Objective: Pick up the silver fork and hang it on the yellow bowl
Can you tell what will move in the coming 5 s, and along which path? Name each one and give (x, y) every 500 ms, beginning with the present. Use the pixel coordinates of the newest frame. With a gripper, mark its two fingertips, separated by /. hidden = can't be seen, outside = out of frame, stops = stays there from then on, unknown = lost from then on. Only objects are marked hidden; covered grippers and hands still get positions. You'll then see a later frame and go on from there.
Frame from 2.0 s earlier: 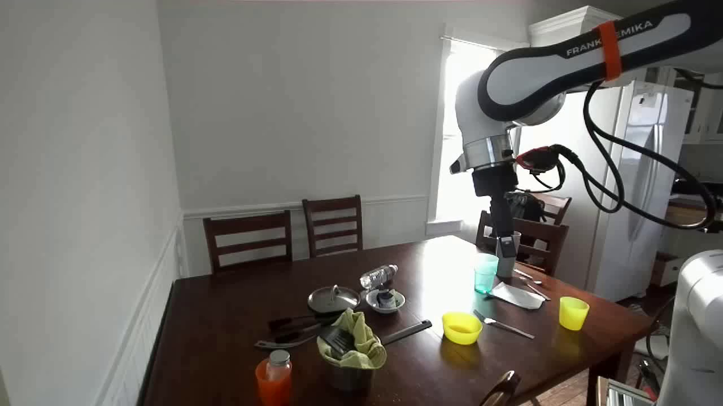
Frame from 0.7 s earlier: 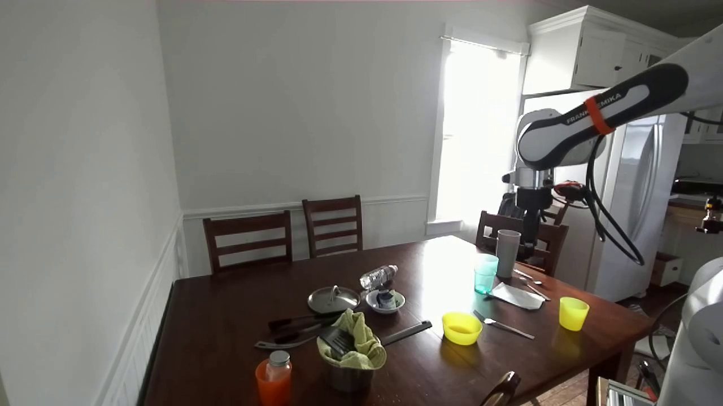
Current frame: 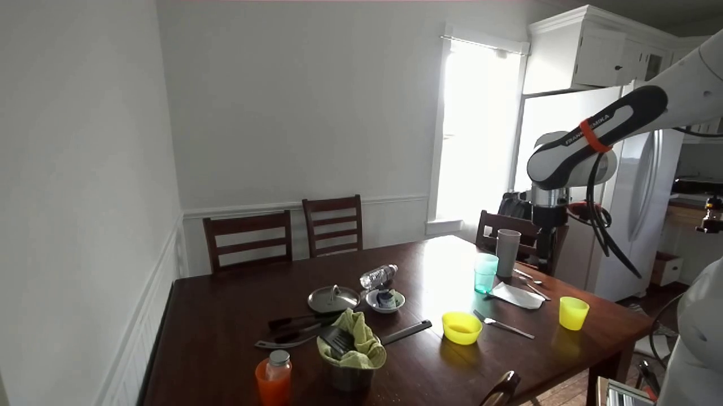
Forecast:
gripper: (549, 261)/(544, 271) (545, 268)/(529, 273) (533, 285)/(508, 290) (521, 298)/(494, 303) (507, 304)/(480, 307) (497, 308)/(470, 309) (494, 311)/(467, 312) (492, 311)/(466, 313) (491, 313)/(469, 316) (494, 314)/(474, 318) (486, 315)/(477, 317)

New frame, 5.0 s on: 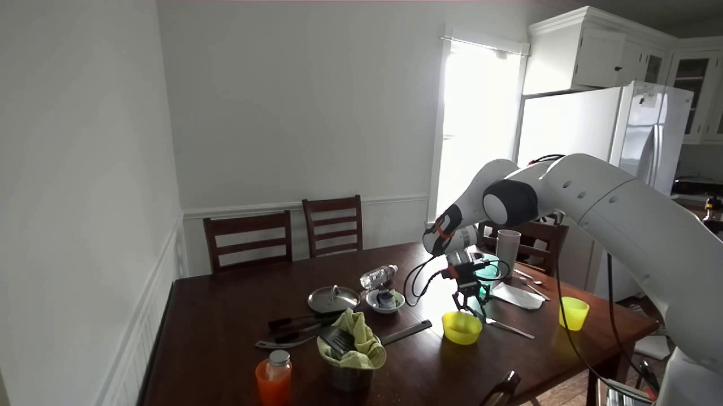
silver fork: (502, 325) (503, 325) (503, 324) (495, 321) (487, 318) (491, 321) stops
gripper: (486, 315)/(477, 317) (486, 315)/(478, 317) (484, 314)/(481, 315) (478, 311)/(474, 312) (463, 303)/(460, 304) (465, 302)/(462, 304) (469, 301)/(466, 303) (466, 303)/(464, 304) (485, 293)/(472, 298) (500, 290)/(483, 298) (500, 297)/(486, 306)

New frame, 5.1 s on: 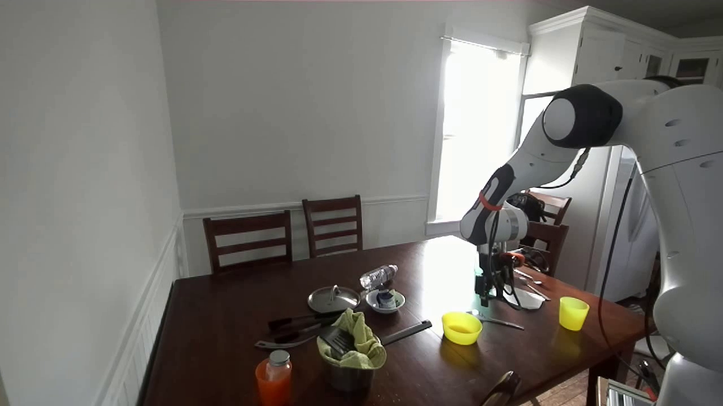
gripper: (500, 297)/(486, 306) (490, 305)/(479, 315) (482, 306)/(475, 317) (478, 311)/(474, 320) (475, 312)/(473, 317) (471, 313)/(471, 317) (473, 307)/(473, 312) (473, 304)/(476, 308) (463, 309)/(466, 314) (463, 315)/(467, 320) (463, 315)/(468, 320)

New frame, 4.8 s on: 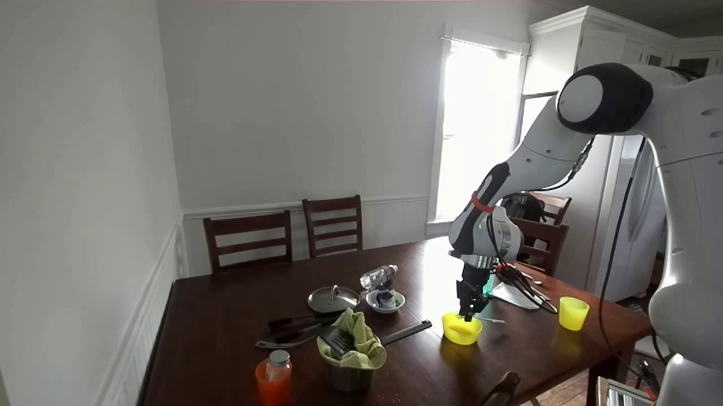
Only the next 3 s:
gripper: (463, 315)/(468, 320) (463, 315)/(468, 320) (464, 316)/(469, 321) (464, 316)/(469, 322) (462, 314)/(470, 323) (461, 307)/(476, 322) (474, 292)/(486, 306)

